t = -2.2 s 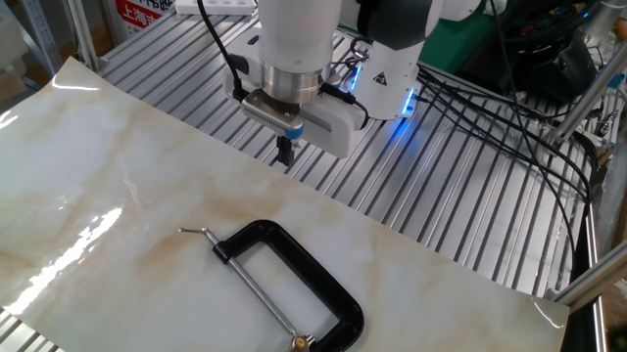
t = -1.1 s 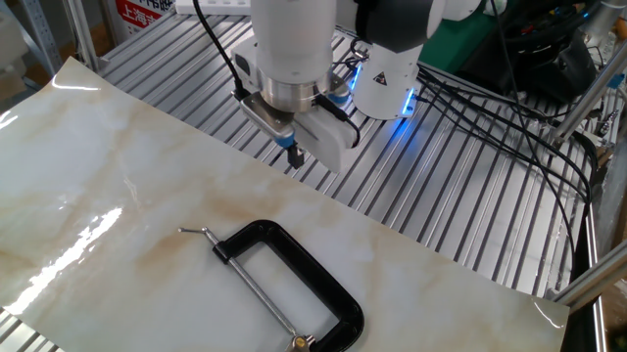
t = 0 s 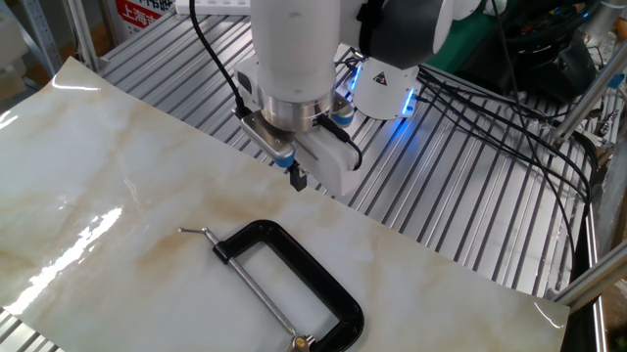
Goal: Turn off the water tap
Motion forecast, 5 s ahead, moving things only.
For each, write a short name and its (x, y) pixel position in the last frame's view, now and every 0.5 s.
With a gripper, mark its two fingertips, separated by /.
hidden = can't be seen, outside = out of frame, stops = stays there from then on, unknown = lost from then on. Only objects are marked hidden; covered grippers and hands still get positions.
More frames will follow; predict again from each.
gripper: (298, 186)/(298, 186) (297, 186)/(297, 186) (297, 186)/(297, 186) (297, 188)/(297, 188) (297, 191)/(297, 191) (300, 211)/(300, 211) (312, 239)/(312, 239) (324, 263)/(324, 263) (324, 278)/(324, 278) stops

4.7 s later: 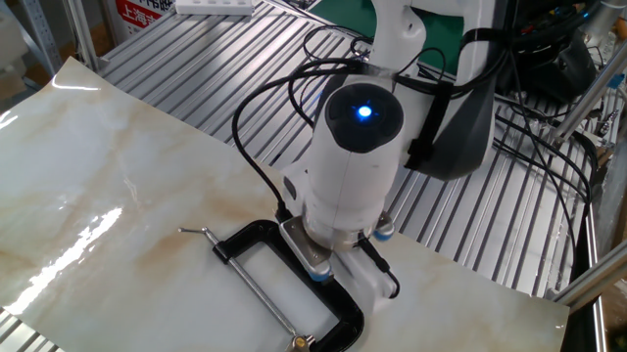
gripper: (324, 278)/(324, 278) (326, 278)/(326, 278) (326, 279)/(326, 279) (345, 313)/(345, 313) (344, 337)/(344, 337) (340, 349)/(340, 349) outside outside outside outside outside

